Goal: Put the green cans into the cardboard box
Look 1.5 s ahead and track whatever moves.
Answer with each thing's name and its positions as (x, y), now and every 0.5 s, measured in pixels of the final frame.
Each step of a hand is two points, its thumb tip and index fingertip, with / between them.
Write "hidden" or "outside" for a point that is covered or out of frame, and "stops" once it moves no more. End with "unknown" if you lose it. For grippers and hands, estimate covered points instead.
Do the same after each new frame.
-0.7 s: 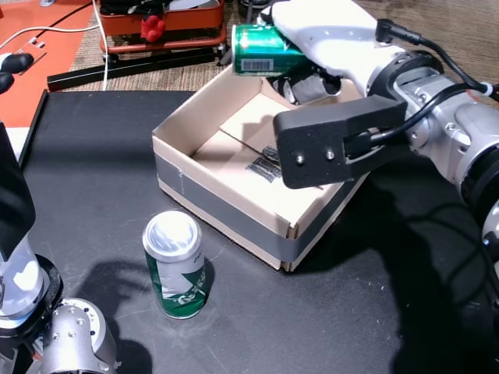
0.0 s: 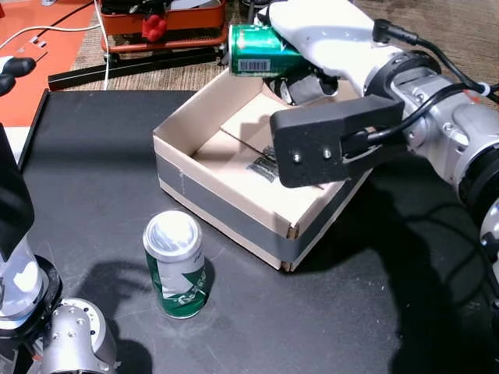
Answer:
green soda can: (280, 51) (288, 79) (263, 124) (253, 128)
right robot hand: (274, 83)/(259, 21) (291, 107)/(270, 50) (297, 113)/(260, 40) (298, 114)/(257, 36)

